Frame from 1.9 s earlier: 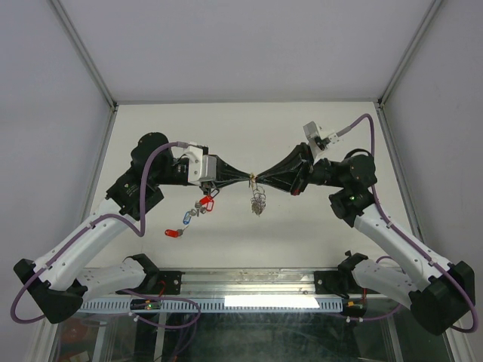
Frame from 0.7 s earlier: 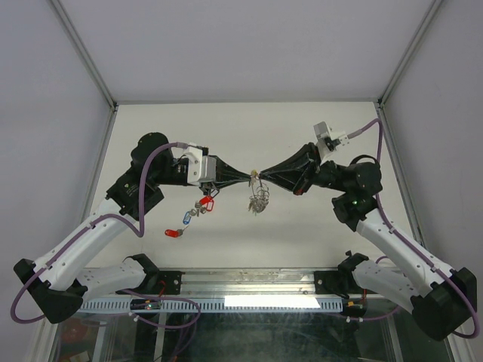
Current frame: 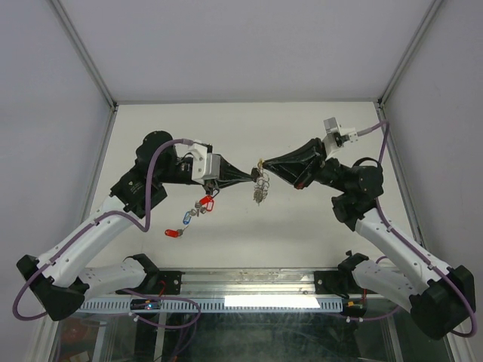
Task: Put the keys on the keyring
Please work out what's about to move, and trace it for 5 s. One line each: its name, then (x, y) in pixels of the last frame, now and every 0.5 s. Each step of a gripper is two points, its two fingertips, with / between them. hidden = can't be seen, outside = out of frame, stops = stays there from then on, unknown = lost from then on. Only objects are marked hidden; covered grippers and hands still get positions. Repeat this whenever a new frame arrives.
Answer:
metal keyring with clips and keys: (260, 183) (260, 186) (263, 188) (265, 189) (265, 188) (265, 189) (263, 191) (259, 191) (257, 185) (255, 190) (253, 190)
robot's left gripper: (253, 178)/(253, 179) (248, 162)/(249, 177) (259, 165)/(260, 175) (263, 168)/(263, 174) (265, 171)/(265, 173) (266, 172)/(266, 173) (265, 176)/(265, 177) (260, 174)/(260, 175) (255, 172)/(255, 173) stops
robot's right gripper: (264, 161)/(264, 161) (264, 166)/(264, 166) (267, 167)/(267, 167) (267, 167)/(267, 167) (267, 168)/(267, 168) (267, 168)/(267, 168) (269, 180)/(270, 169) (267, 181)/(267, 172) (273, 177)/(275, 170) (270, 183)/(274, 172) (257, 183)/(259, 175)

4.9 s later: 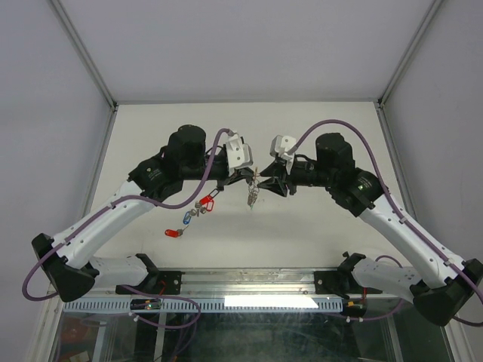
robot's right gripper: (257, 184)/(259, 175) (255, 179)/(257, 173) (252, 179)/(252, 179) (254, 178)/(254, 178) (256, 177)/(256, 177) (257, 177)/(257, 177) (257, 178)/(257, 178) (258, 178)/(258, 178) (255, 176)/(255, 176) (254, 173)/(254, 173) (254, 170)/(254, 170)

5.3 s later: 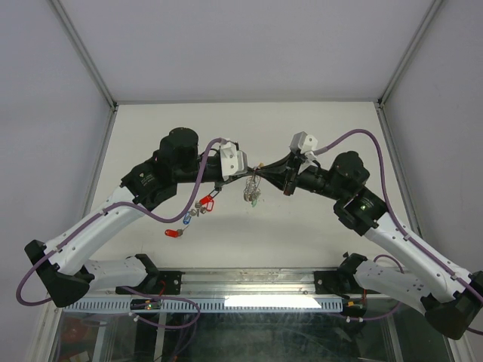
metal keyring with clips and keys: (253, 186) (253, 186) (255, 188) (255, 192) (255, 197) (256, 196) (257, 196) (257, 193) (255, 200) stops
robot's left gripper: (254, 172)/(254, 173) (254, 169)/(254, 174) (249, 168)/(250, 175) (256, 176)/(256, 184) (257, 180)/(257, 184) (258, 182)/(258, 183) (258, 182)/(258, 183) (257, 180)/(257, 181) (256, 184)/(256, 185) stops
robot's right gripper: (255, 170)/(255, 170) (256, 170)/(256, 170) (258, 175)/(258, 175) (257, 181)/(257, 181) (256, 183)/(256, 183) (256, 183)/(256, 183) (259, 183)/(259, 182) (259, 189)/(260, 180) (259, 184)/(260, 174) (258, 190)/(258, 181) (256, 188)/(256, 183)

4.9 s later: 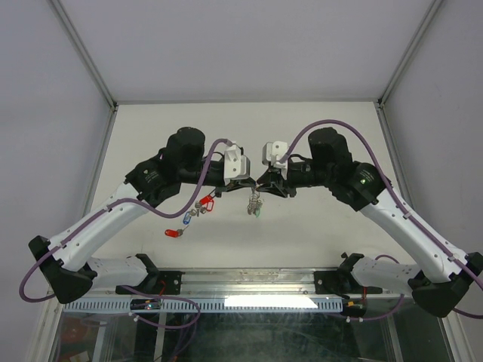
robot's left gripper: (256, 184)/(256, 185) (256, 184)/(256, 185) (254, 177)/(254, 186) (254, 177)/(254, 186) (255, 181)/(255, 184) (256, 183)/(256, 184) (257, 182)/(257, 183) (257, 180)/(257, 181) (257, 179)/(257, 180) (255, 178)/(255, 179) (252, 172)/(252, 179)
robot's right gripper: (256, 189)/(256, 183) (256, 185)/(256, 185) (260, 186)/(260, 186) (261, 184)/(261, 184) (260, 184)/(260, 184) (260, 183)/(260, 183) (260, 179)/(260, 179) (260, 177)/(260, 177) (257, 173)/(257, 173) (257, 173)/(257, 173) (260, 180)/(260, 180)

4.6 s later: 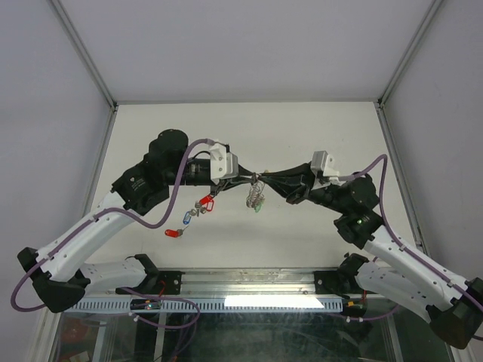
metal keyring with clips and keys: (256, 192) (260, 201) (259, 197) (258, 198) (255, 197) (253, 202) (252, 208) (254, 205) (251, 209) (251, 218) (253, 216)
robot's left gripper: (254, 175)/(254, 180) (254, 175)/(254, 183) (259, 179)/(259, 186) (260, 184)/(260, 185) (256, 183)/(256, 184) (254, 185)/(254, 186) (247, 191)/(247, 192) (250, 198)/(250, 199) (252, 201)/(252, 202) stops
robot's right gripper: (258, 175)/(258, 175) (260, 180)/(260, 180) (259, 182)/(259, 182) (259, 183)/(259, 183) (265, 187)/(267, 174) (262, 187)/(265, 174) (267, 197)/(271, 185) (258, 200)/(261, 191) (255, 203)/(256, 195) (254, 202)/(254, 199) (253, 202)/(253, 199)

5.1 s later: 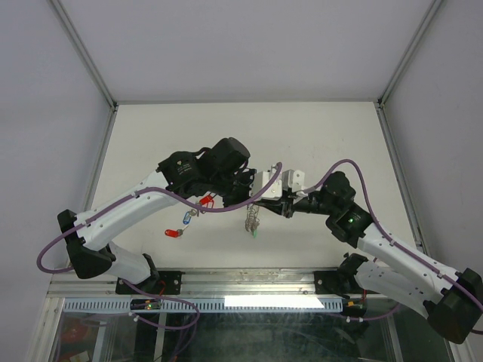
metal keyring with clips and keys: (253, 216) (255, 207) (259, 207) (268, 200) (268, 200) (267, 206) stops
robot's left gripper: (252, 202)/(252, 203) (253, 193)/(253, 199) (247, 175)/(249, 187) (248, 168)/(252, 182) (261, 182)/(261, 194) (264, 187)/(264, 194) (267, 193)/(267, 194) (267, 191)/(267, 197) (266, 180)/(266, 191) (271, 182)/(271, 191) (270, 185)/(270, 192)
robot's right gripper: (252, 202)/(253, 200) (256, 198)/(256, 198) (261, 188)/(261, 188) (271, 183)/(271, 183) (272, 185)/(272, 185) (270, 190)/(270, 190) stops

